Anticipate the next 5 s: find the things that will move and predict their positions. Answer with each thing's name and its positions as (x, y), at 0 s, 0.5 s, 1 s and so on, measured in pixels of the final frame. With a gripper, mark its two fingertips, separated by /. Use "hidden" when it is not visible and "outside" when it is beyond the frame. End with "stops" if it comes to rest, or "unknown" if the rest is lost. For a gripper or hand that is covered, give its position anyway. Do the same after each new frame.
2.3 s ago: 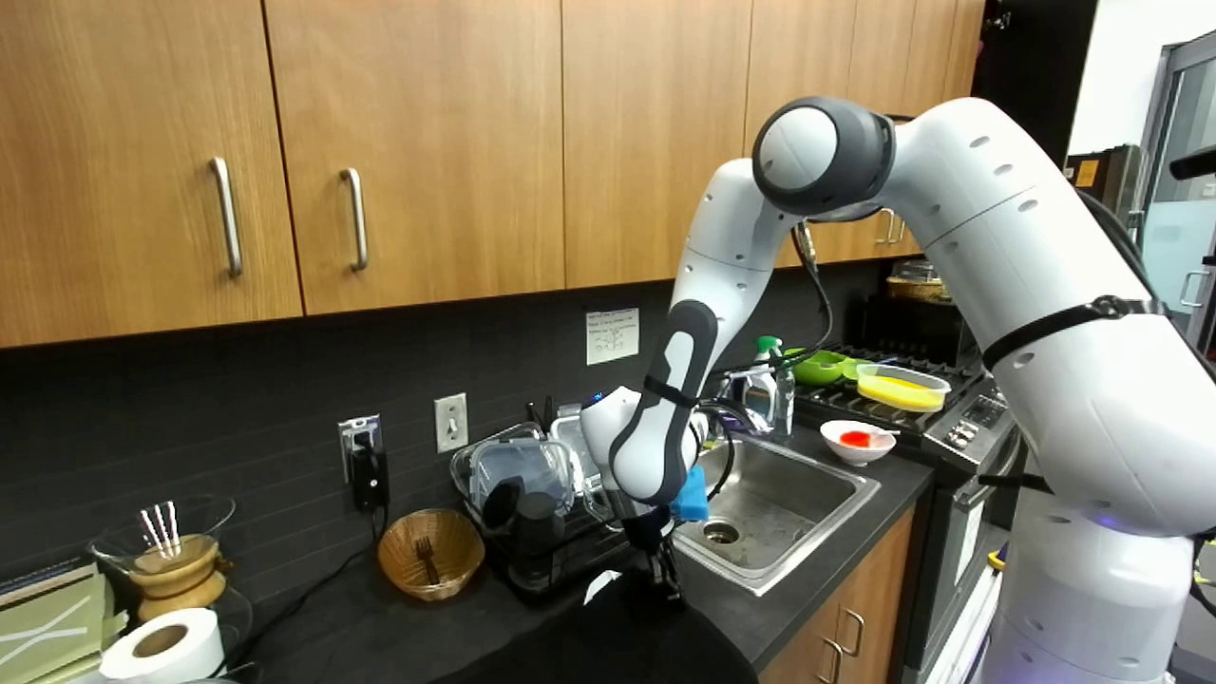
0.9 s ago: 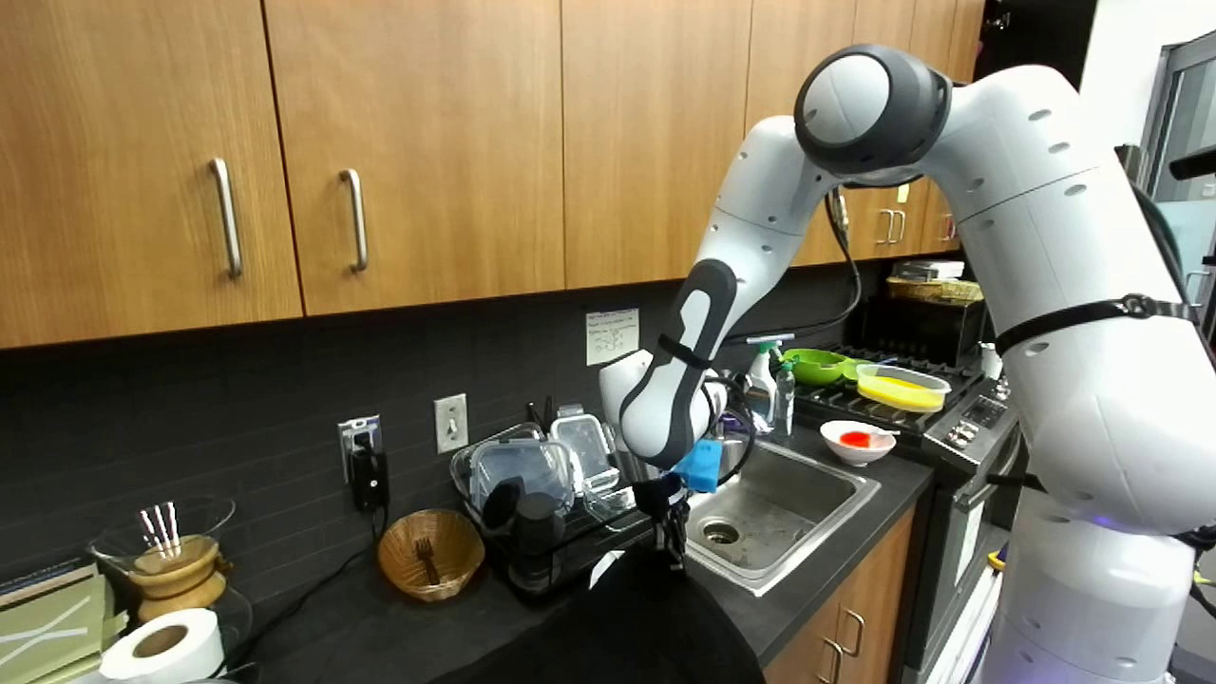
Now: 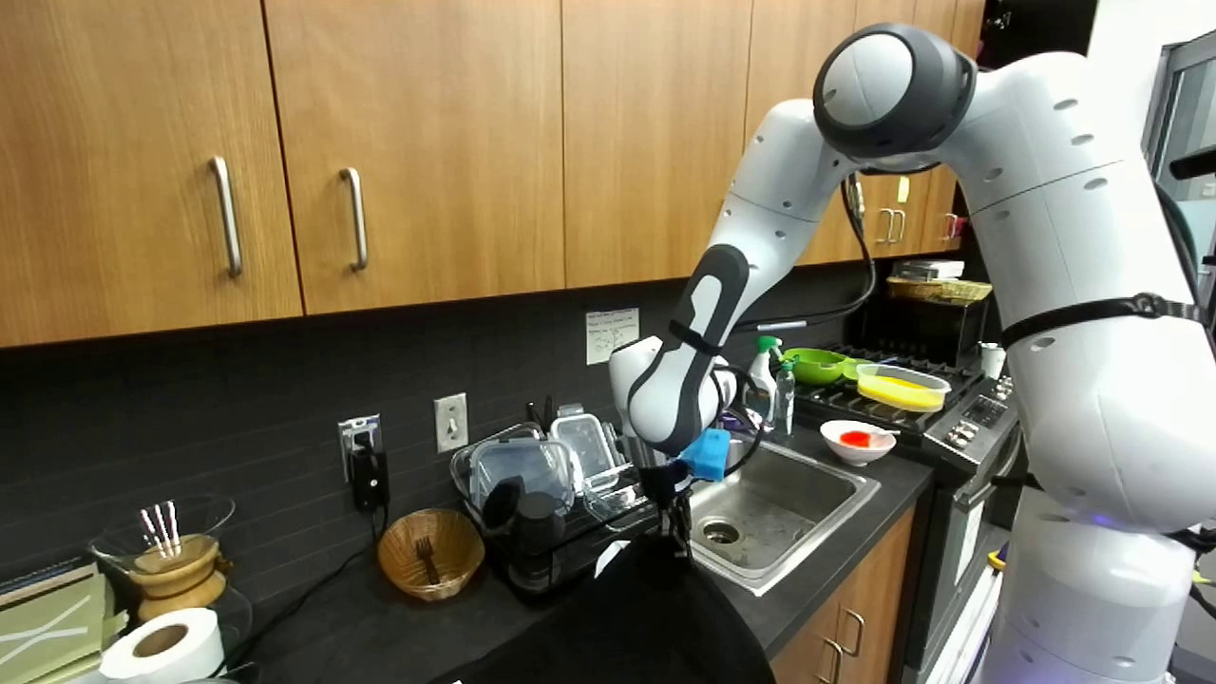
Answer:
black cloth: (623, 633) (627, 629) (631, 627) (634, 626) (637, 625) (640, 622) (643, 619) (643, 617) (639, 615) (630, 614) (620, 614)
gripper: (686, 564)/(686, 566) (688, 560)/(687, 562) (689, 554)/(689, 556) (690, 548)/(690, 549) (692, 545)/(691, 546) (693, 541)/(692, 542) (692, 532)/(691, 534) (690, 527)/(689, 528) (680, 523)/(679, 524) (660, 520)/(659, 521) (646, 521)/(645, 522)

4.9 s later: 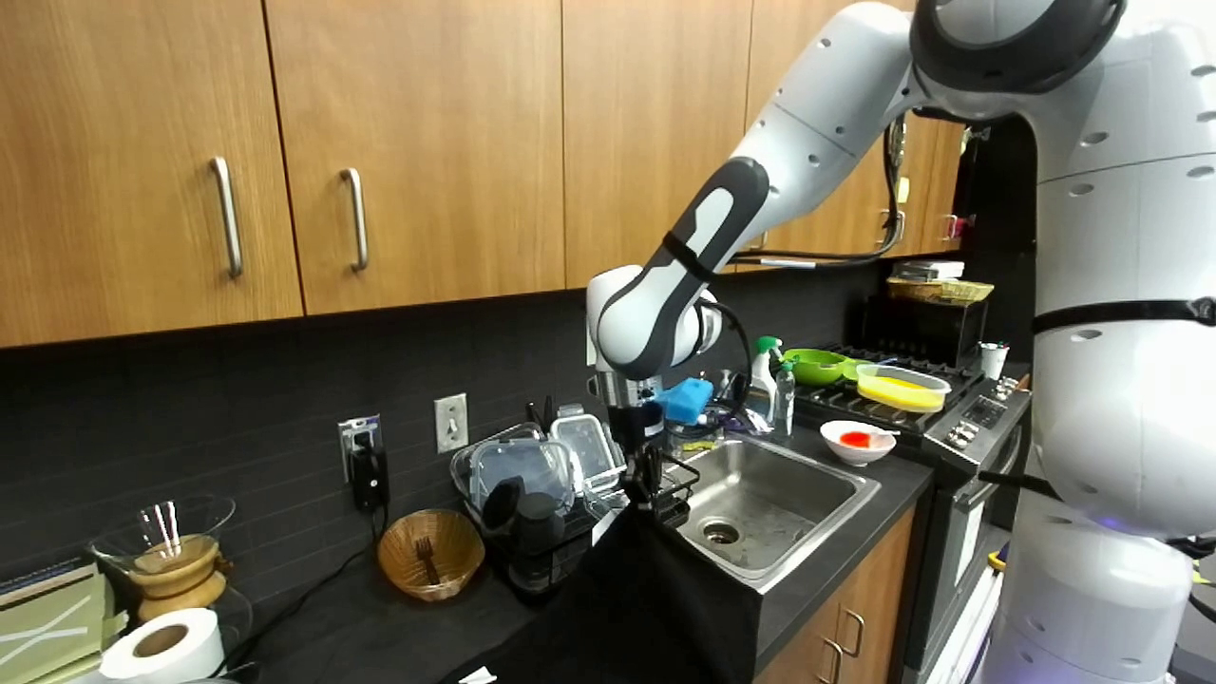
black cloth: (623, 614) (611, 616) (604, 618) (600, 620) (592, 628) (586, 634) (580, 638) (576, 644) (573, 647) stops
gripper: (651, 520)/(650, 522) (631, 524)/(630, 526) (618, 521)/(617, 522) (607, 523)/(606, 525) (591, 536)/(590, 538) (574, 545)/(573, 548) (557, 559)/(557, 561) (539, 580)/(538, 583) (531, 601)/(530, 603) (521, 624)/(520, 627) (516, 646)/(515, 649)

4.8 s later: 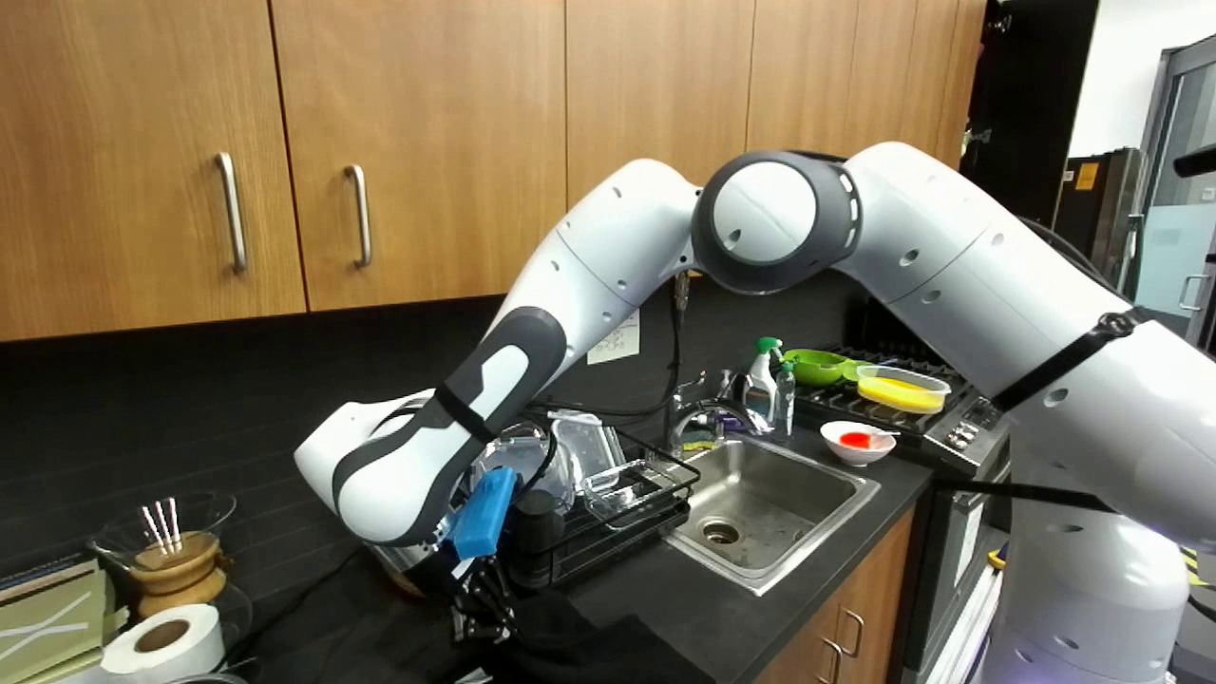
gripper: (518, 638)/(518, 641) (513, 662)/(513, 665) (514, 679)/(513, 682) (515, 676)/(515, 679) (524, 677)/(524, 681) (527, 660)/outside (531, 633)/outside (528, 636)/outside (528, 636)/outside (515, 627)/outside (529, 657)/outside

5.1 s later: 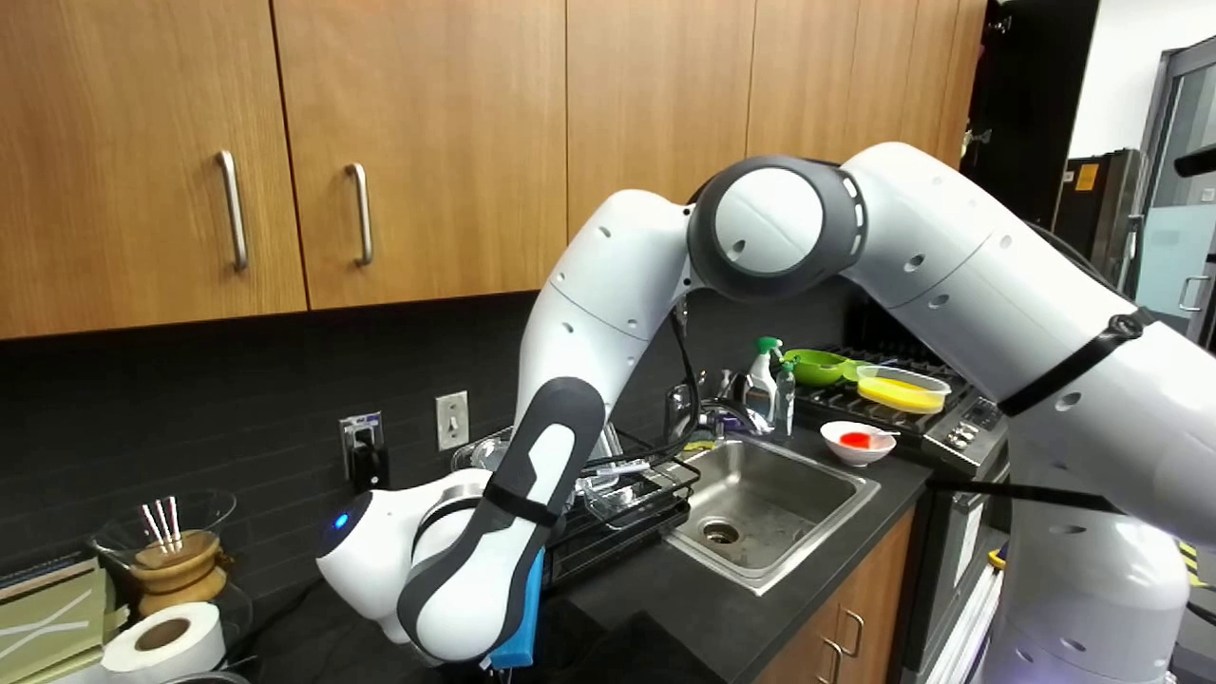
gripper: (532, 663)/outside (549, 680)/outside (548, 680)/outside (545, 667)/outside (526, 642)/outside (503, 646)/outside (541, 669)/outside outside outside outside outside

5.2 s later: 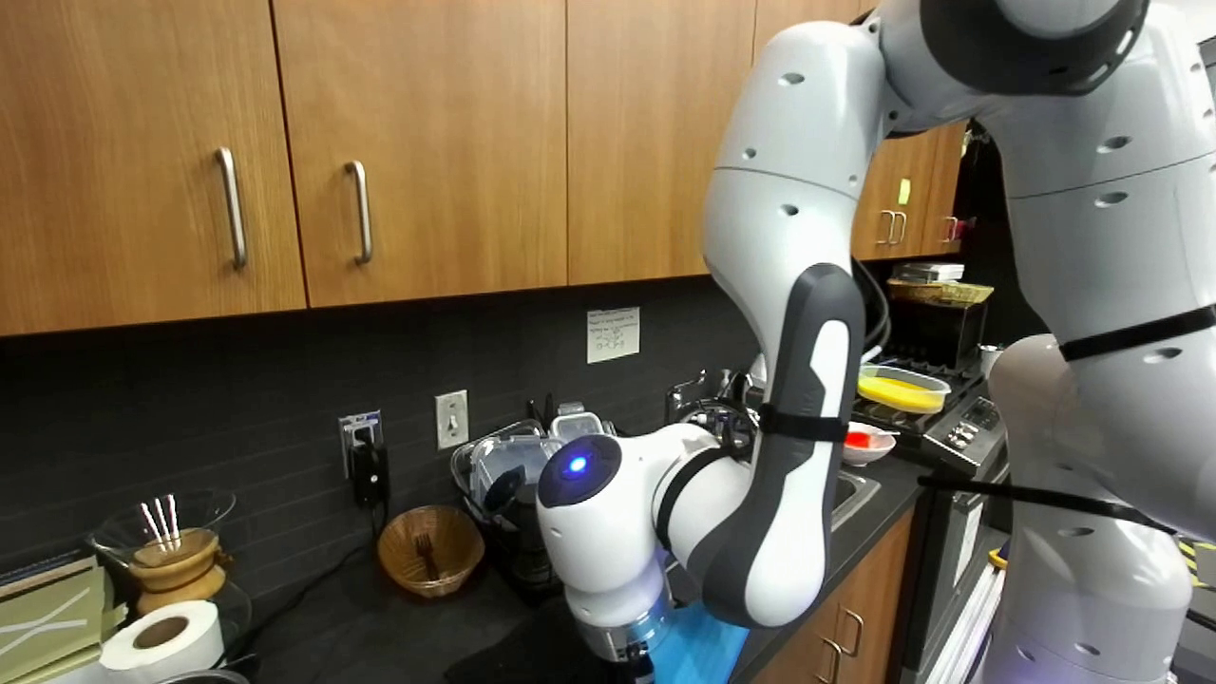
gripper: (674, 678)/outside (689, 664)/outside (683, 648)/outside (696, 636)/outside (710, 620)/(663, 665) (707, 599)/(662, 638) (698, 600)/(657, 641) (697, 600)/(656, 642) (691, 603)/(651, 643) (685, 616)/(649, 657) (672, 626)/(640, 667)

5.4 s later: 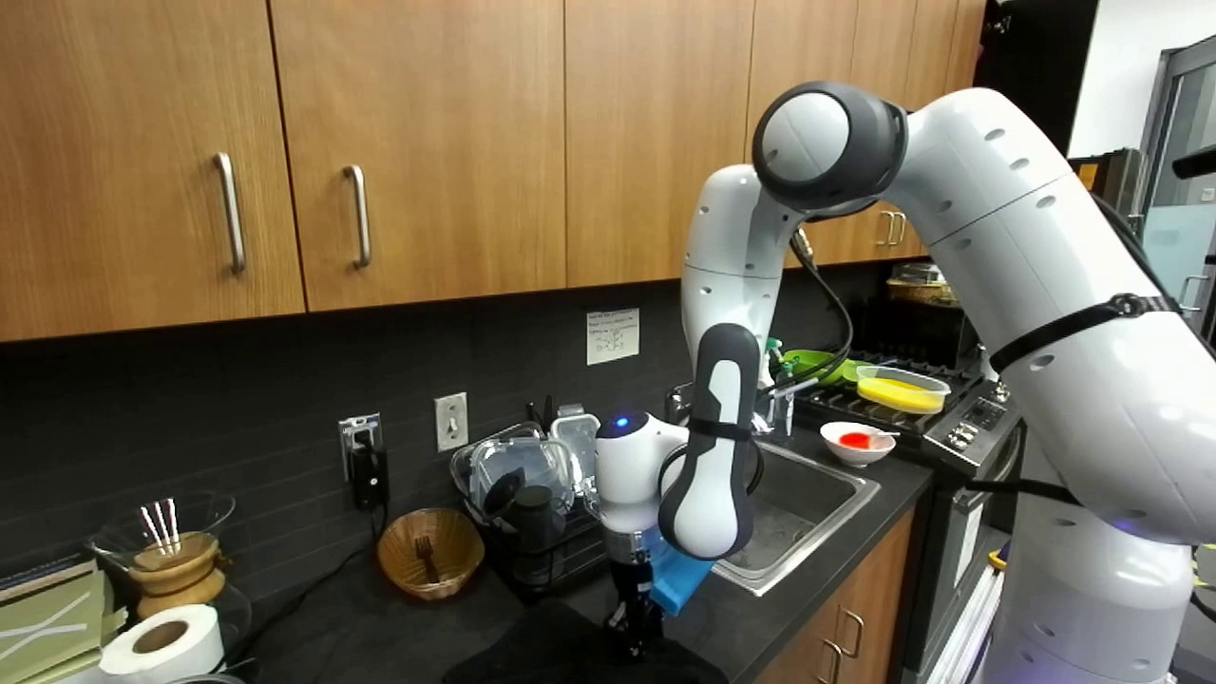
gripper: (655, 635)/(637, 660) (644, 645)/(642, 648) (644, 645)/(643, 647) (646, 666)/(644, 669) (650, 655)/(649, 658) (652, 651)/(651, 654) (625, 667)/(624, 670) outside outside stops

